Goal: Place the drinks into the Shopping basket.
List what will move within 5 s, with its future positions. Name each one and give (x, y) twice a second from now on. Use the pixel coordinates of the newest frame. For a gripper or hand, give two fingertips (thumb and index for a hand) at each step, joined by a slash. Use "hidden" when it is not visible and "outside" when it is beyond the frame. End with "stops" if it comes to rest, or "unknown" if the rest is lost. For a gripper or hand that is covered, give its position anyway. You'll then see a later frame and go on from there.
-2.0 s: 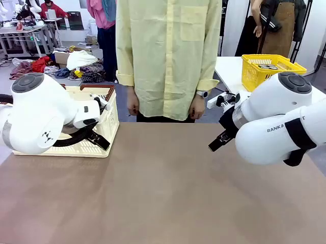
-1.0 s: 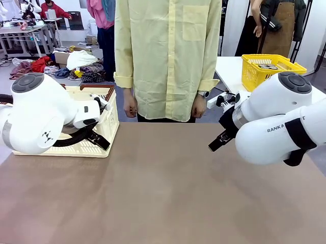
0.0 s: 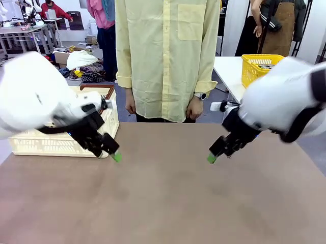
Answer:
green drink can: (261, 76) (261, 76) (261, 76) (261, 76) (261, 76) (260, 69) (274, 45) (279, 124) (281, 153) (282, 164) (282, 164)
hand on the left: (134, 112)/(132, 113) (137, 114)/(134, 116) (141, 116)/(137, 117) (148, 116)/(144, 118) (171, 118)/(167, 120) (170, 120)/(167, 122) (162, 120)/(158, 123) (142, 118)/(139, 119) (140, 111)/(137, 112) stops
hand on the right: (187, 116)/(191, 118) (190, 117)/(194, 118) (194, 117)/(198, 117) (206, 108)/(210, 109) (242, 76)/(250, 77) (258, 62)/(267, 59) (259, 52)/(267, 44) (264, 123)/(274, 121) (268, 142)/(281, 145) (256, 142)/(268, 147) (233, 131)/(242, 134)
robot's left gripper: (117, 160)/(100, 155) (47, 95)/(44, 115) outside outside stops
robot's right gripper: (227, 155)/(210, 160) (290, 133)/(290, 114) outside outside outside outside outside outside outside outside outside

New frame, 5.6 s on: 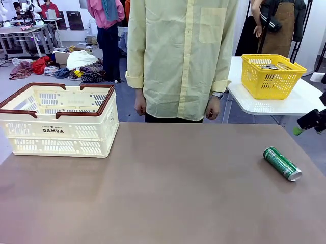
green drink can: (282, 164) (282, 164) (282, 164) (283, 165) (289, 165) (307, 167) hidden hidden hidden (322, 108) (306, 112)
blue drink can: (267, 76) (267, 76) (267, 76) (270, 66) (268, 57) (218, 116) (229, 165) (229, 174) stops
hand on the left: (144, 113)/(141, 115) (153, 120)/(149, 122) (155, 120)/(152, 122) (155, 120)/(151, 122) (148, 120)/(145, 121) (138, 115)/(135, 117) (133, 111)/(131, 113) (136, 111)/(133, 112) (146, 115)/(142, 117) (149, 112)/(146, 114) (146, 112)/(143, 114)
hand on the right: (206, 117)/(210, 119) (204, 107)/(207, 109) (265, 60)/(275, 59) (266, 60)/(275, 57) (260, 50)/(272, 46) (214, 105)/(225, 109) (223, 149)/(236, 161) (214, 138)/(239, 147) (206, 112)/(209, 113) (205, 121)/(210, 122) (207, 119)/(211, 121)
robot's right gripper: (316, 132)/(296, 132) (306, 138)/(287, 139) (292, 147)/(276, 151) (285, 158)/(270, 162) (284, 160)/(274, 163) outside/(317, 162) outside outside outside (316, 117)/(314, 104) (316, 118)/(312, 106)

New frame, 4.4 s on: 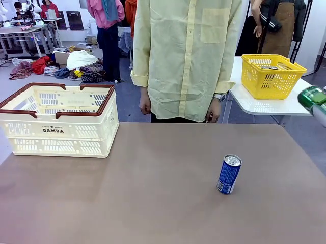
green drink can: (320, 107) (313, 111) (252, 127) (151, 164) (134, 176) (134, 176) (133, 179) (132, 181) (133, 182) (137, 182) (139, 182)
hand on the left: (149, 112)/(146, 114) (146, 112)/(144, 114) (143, 112)/(140, 114) (138, 115)/(134, 117) (135, 114)/(132, 116) (136, 115)/(133, 116) (136, 115)/(133, 117) (136, 116)/(133, 117) (137, 117)/(133, 118) (139, 118)/(136, 120) (140, 118)/(136, 120)
hand on the right: (206, 121)/(211, 122) (206, 120)/(211, 122) (206, 117)/(209, 119) (198, 114)/(201, 116) outside outside outside outside outside (194, 120)/(198, 122) (194, 120)/(198, 123)
robot's right gripper: (317, 116)/(314, 102) (323, 120)/(321, 106) (237, 127)/(223, 120) (154, 160)/(138, 156) (140, 170)/(125, 167) (140, 172)/(125, 169) (144, 175)/(129, 172) (146, 175)/(128, 171) (150, 172)/(125, 166) (175, 151)/(150, 143) (293, 132)/(272, 108)

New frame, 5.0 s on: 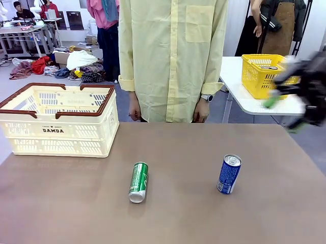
robot's left gripper: outside outside outside outside (106, 100)/(79, 117) (149, 145)/(119, 144) (150, 145)/(120, 144) (153, 164)/(126, 164) (153, 183)/(127, 182) (155, 185)/(131, 185) (151, 186)/(133, 185)
robot's right gripper: (293, 132)/(272, 108) outside stops

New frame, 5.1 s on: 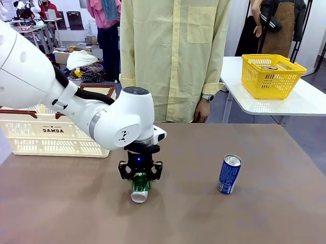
green drink can: (141, 182) (140, 178) (129, 150) (117, 122) (110, 117) (60, 81) (66, 89) (68, 91) (73, 102) (73, 110) (76, 119)
robot's left gripper: (150, 186)/(134, 185) (146, 186)/(136, 185) (130, 144)/(118, 142) (126, 130)/(113, 128) (129, 127)/(117, 125) (75, 86)/(65, 87) (79, 91)/(71, 94) (80, 93)/(72, 95) (86, 108)/(78, 109) (84, 116)/(76, 117) (82, 120)/(74, 120)

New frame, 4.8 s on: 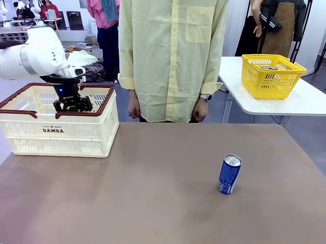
green drink can: (73, 115) (80, 125) (88, 132) (96, 132) (99, 132) stops
green drink can: (263, 79) (263, 79) (263, 79) (263, 79) (263, 79) (263, 79) (263, 79) (263, 79) (253, 79) (237, 77) (221, 76)
hand on the left: (139, 116)/(135, 118) (139, 116)/(135, 118) (140, 117)/(136, 119) (141, 117)/(137, 119) (141, 117)/(138, 119) (146, 117)/(143, 119) (157, 118)/(154, 120) (168, 119)/(164, 121) (165, 119)/(162, 121) (153, 118)/(150, 120) (141, 116)/(138, 118)
hand on the right: (193, 118)/(197, 121) (192, 118)/(196, 121) (193, 118)/(197, 120) (195, 117)/(199, 119) (195, 117)/(199, 119) (205, 108)/(210, 109) (229, 85)/(235, 87) (252, 63)/(260, 64) (251, 57)/(260, 59) (234, 63)/(244, 65) (217, 68)/(228, 72)
robot's left gripper: (83, 120)/(75, 120) (83, 119)/(74, 120) (87, 116)/(68, 117) (85, 109)/(66, 111) (67, 73)/(52, 81) (12, 68)/(18, 89) (4, 70)/(13, 92) stops

